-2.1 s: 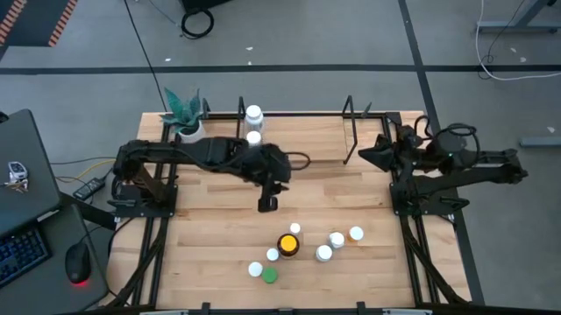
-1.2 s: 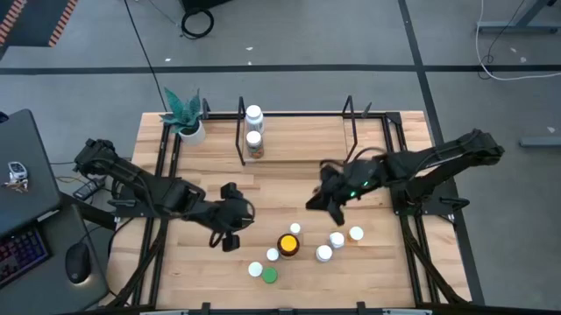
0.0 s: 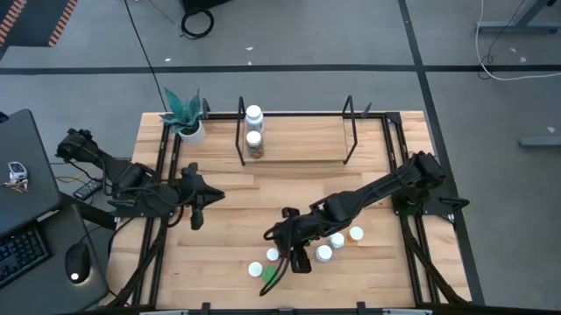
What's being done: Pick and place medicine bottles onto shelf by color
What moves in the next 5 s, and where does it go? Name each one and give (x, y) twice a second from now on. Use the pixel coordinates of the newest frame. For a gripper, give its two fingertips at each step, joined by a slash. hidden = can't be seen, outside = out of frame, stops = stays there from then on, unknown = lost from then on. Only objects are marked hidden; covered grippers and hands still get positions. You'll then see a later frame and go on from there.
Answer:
brown bottle with yellow cap: hidden hidden hidden hidden hidden (311, 169) (316, 156) (320, 143) stops
robot's right gripper: (281, 259)/(279, 245) (288, 258)/(283, 236) (287, 256)/(282, 238) (289, 253)/(285, 239) (285, 224)/(283, 208) (303, 160)/(312, 150) (309, 133)/(320, 127) (312, 128)/(326, 123) (310, 129)/(326, 119) (318, 137)/(322, 121) (318, 136)/(320, 121)

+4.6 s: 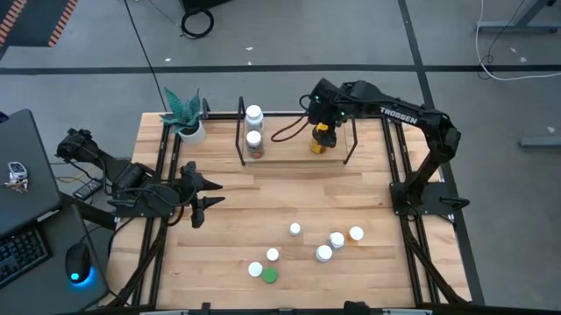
robot's right gripper: (319, 136)/(322, 120) (318, 137)/(320, 122) (320, 136)/(322, 125) (316, 132)/(328, 126) (313, 128)/(328, 121) (319, 138)/(318, 120) (322, 137)/(317, 121) (321, 139)/(319, 124) (316, 134)/(323, 126) (313, 133)/(324, 129) (315, 134)/(330, 128)

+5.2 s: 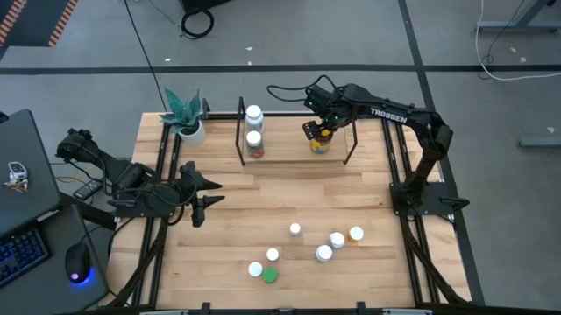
robot's right gripper: (314, 134)/(331, 127) (314, 125)/(331, 115) (308, 122)/(323, 111) (313, 127)/(327, 114) (320, 127)/(333, 115) (319, 120)/(333, 107) (304, 121)/(314, 106) (277, 163)/(284, 148) (290, 208)/(295, 190) (323, 257)/(318, 236) (331, 269)/(319, 245)

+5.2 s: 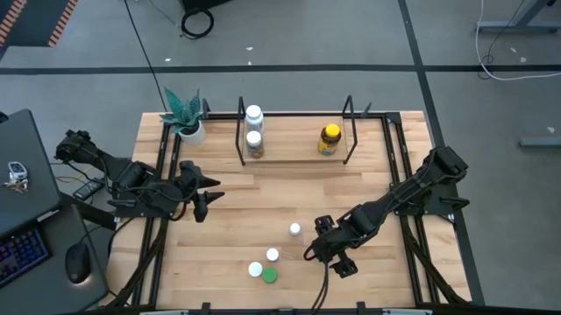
white bottle with white cap: hidden hidden hidden hidden (318, 246) (311, 211) (302, 154) (308, 99) (321, 96) hidden (328, 105)
robot's left gripper: (221, 183)/(225, 193) (221, 184)/(226, 194) (221, 184)/(226, 194) (221, 184)/(226, 194) (221, 184)/(226, 194) (222, 184)/(226, 194) (220, 166)/(226, 174) (218, 155)/(225, 162) stops
robot's right gripper: (330, 268)/(319, 245) (326, 267)/(316, 244) (326, 263)/(317, 246) (324, 262)/(317, 248) (316, 257)/(310, 243) (308, 227)/(304, 211) (298, 159)/(300, 145) (303, 105)/(310, 93) (314, 104)/(321, 95) (321, 112)/(330, 104) (322, 114)/(330, 107)

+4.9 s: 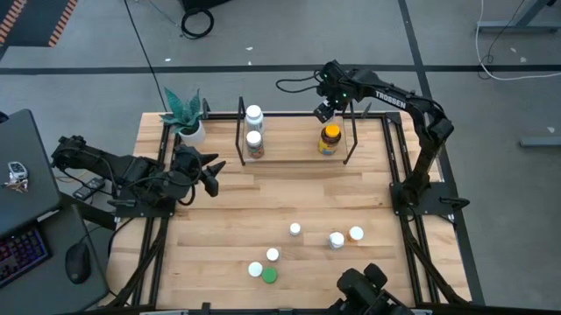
white bottle with white cap: (328, 105) hidden (325, 116) (323, 116) (324, 120) stops
robot's right gripper: (322, 114)/(330, 107) (321, 122)/(330, 115) (321, 124)/(328, 116) (316, 120)/(322, 111) (319, 125)/(323, 115) (318, 127)/(324, 114) (316, 124)/(323, 111) (319, 125)/(326, 110) (328, 130)/(334, 115) (333, 144)/(338, 129) (330, 142)/(333, 132)

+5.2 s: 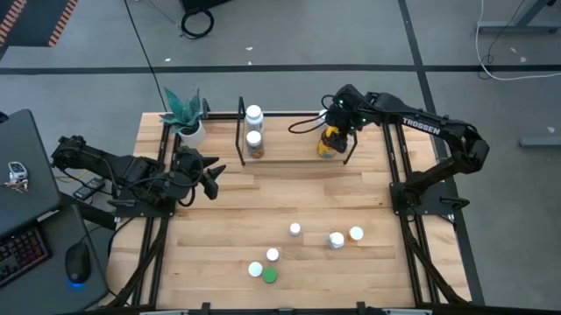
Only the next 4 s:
robot's left gripper: (219, 159)/(226, 165) (219, 159)/(226, 166) (219, 159)/(226, 166) (219, 159)/(226, 166) (222, 166)/(228, 173) (224, 171)/(229, 178) stops
robot's right gripper: (326, 140)/(330, 129) (321, 138)/(326, 127) (321, 138)/(328, 125) (319, 134)/(327, 118) (315, 127)/(324, 109) (309, 194)/(313, 173) (339, 250)/(337, 227) (333, 253)/(337, 235) (330, 251)/(338, 235)

